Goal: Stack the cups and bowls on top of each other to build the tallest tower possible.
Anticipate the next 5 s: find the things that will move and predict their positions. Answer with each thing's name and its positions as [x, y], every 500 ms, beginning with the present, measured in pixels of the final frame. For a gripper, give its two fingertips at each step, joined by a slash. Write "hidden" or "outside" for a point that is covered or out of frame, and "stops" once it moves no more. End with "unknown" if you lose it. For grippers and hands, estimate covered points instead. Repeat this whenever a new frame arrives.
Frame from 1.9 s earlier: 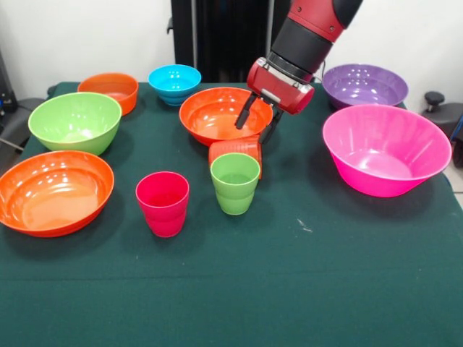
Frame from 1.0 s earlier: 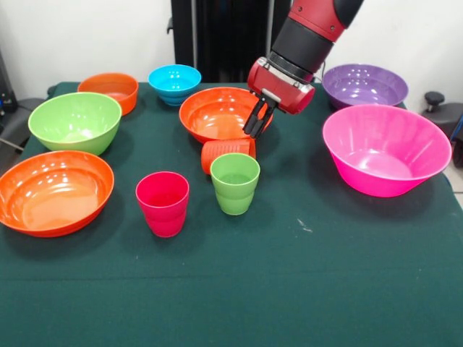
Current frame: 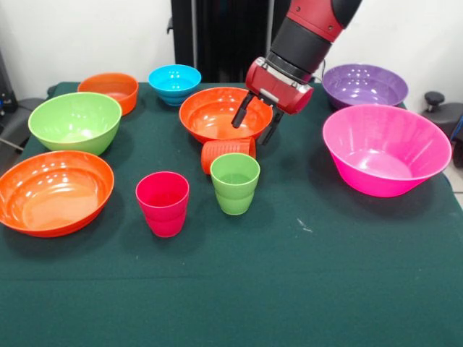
orange cup: [229, 157] [228, 157] [224, 157] [222, 158] [217, 158] [209, 158] [209, 160] [219, 162] [224, 163] [224, 144] [207, 129]
shallow orange bowl: [226, 116] [226, 116] [226, 116] [226, 116] [226, 117] [225, 117] [217, 114] [198, 110] [195, 112] stops
small blue bowl: [174, 85] [174, 85] [174, 85] [174, 85] [174, 85] [174, 85] [174, 84] [171, 82] [166, 78] stops
green cup: [235, 183] [235, 183] [235, 183] [235, 183] [235, 183] [235, 183] [236, 183] [239, 184] [243, 185] stops
gripper: [257, 143]/[237, 130] [249, 143]/[230, 130] [242, 144]/[224, 130] [242, 144]/[223, 130] [234, 146]/[216, 132] [225, 151]/[207, 136] [222, 158]/[205, 143] [212, 153]/[212, 153] [213, 153]/[213, 153] [213, 134]/[213, 134] [191, 117]/[191, 117]

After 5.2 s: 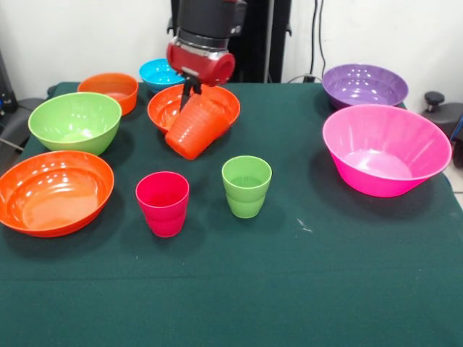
orange cup: [197, 127] [218, 140] [228, 143] [220, 139] [218, 137] [211, 140] [213, 146] [211, 155] [211, 157] [209, 155] [203, 155]
gripper: [187, 122]/[187, 122] [210, 132]/[210, 132] [218, 134]/[218, 134] [212, 129]/[212, 129] [210, 127]/[210, 127] [203, 130]/[203, 130] [206, 135]/[206, 135] [204, 146]/[204, 146] [202, 149]/[202, 149] [202, 142]/[202, 142] [193, 144]/[193, 144]

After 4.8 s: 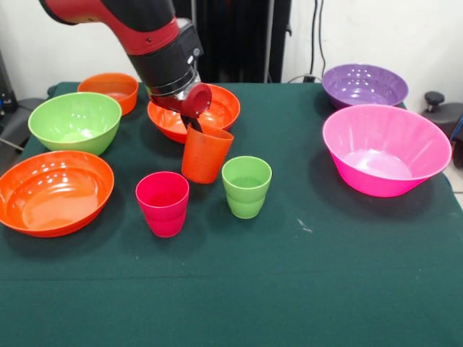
orange cup: [205, 153] [201, 156] [204, 164] [197, 168] [194, 170] stops
gripper: [195, 142]/[195, 142] [193, 145]/[193, 145] [206, 148]/[189, 143] [206, 148]/[189, 143] [199, 145]/[181, 140] [188, 130]/[169, 126] [223, 122]/[202, 117] [256, 123]/[234, 118] [267, 110]/[245, 105] [288, 105]/[264, 99] [298, 107]/[275, 100]

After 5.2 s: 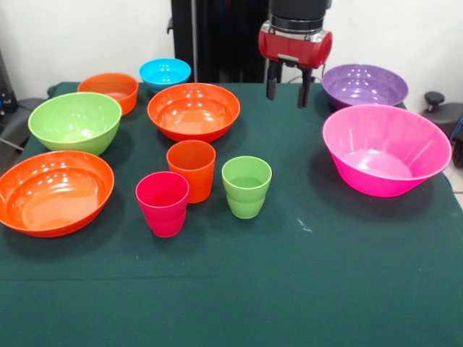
gripper: [298, 109]/[275, 103] [299, 116]/[277, 108] [312, 118]/[290, 111] [318, 123]/[296, 116] [328, 127]/[305, 119] [328, 134]/[305, 126] [313, 162]/[293, 153] [311, 165]/[291, 156] [321, 151]/[299, 142] [324, 139]/[302, 130] [333, 139]/[311, 130]

